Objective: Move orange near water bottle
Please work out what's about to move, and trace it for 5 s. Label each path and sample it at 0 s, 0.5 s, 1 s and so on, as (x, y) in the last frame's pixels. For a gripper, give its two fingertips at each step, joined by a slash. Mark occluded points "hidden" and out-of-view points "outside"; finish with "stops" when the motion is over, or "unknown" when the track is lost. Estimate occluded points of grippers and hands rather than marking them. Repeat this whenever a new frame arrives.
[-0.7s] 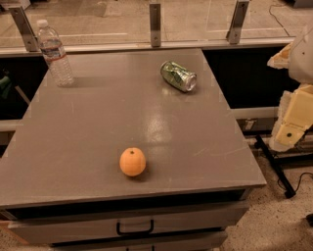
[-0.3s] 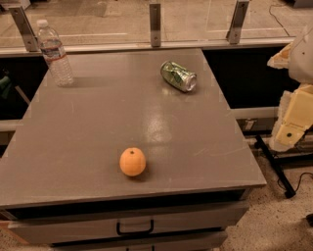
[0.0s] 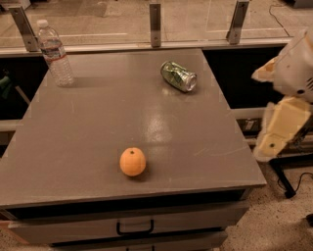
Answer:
orange: (133, 162) (133, 162) (133, 162) (133, 162) (133, 162) (133, 161) (139, 150) (138, 150) (132, 139) (120, 115) (107, 85)
robot gripper with yellow fingers: (260, 158)/(253, 76) (199, 178)/(193, 101) (160, 191)/(158, 116) (139, 195)/(140, 127) (131, 186)/(133, 139) (126, 176)/(129, 146) (132, 163)/(134, 138) (131, 162)/(134, 137) (125, 150)/(128, 126) (114, 126)/(118, 104) (101, 96)/(105, 75)

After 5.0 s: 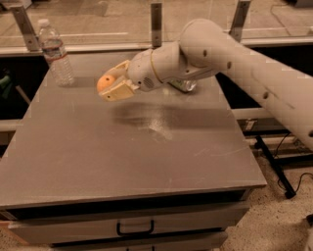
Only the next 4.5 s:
orange: (107, 85) (102, 77) (96, 75) (88, 75) (81, 76) (78, 77) (82, 74) (81, 73) stops
robot gripper with yellow fingers: (101, 96)/(105, 75) (95, 86)/(100, 68) (88, 82)/(94, 66) (80, 81)/(87, 67) (73, 83)/(80, 69) (68, 87)/(79, 68) (66, 95)/(89, 60) (75, 91)/(100, 47) (98, 79)/(117, 24) (129, 60)/(145, 3)

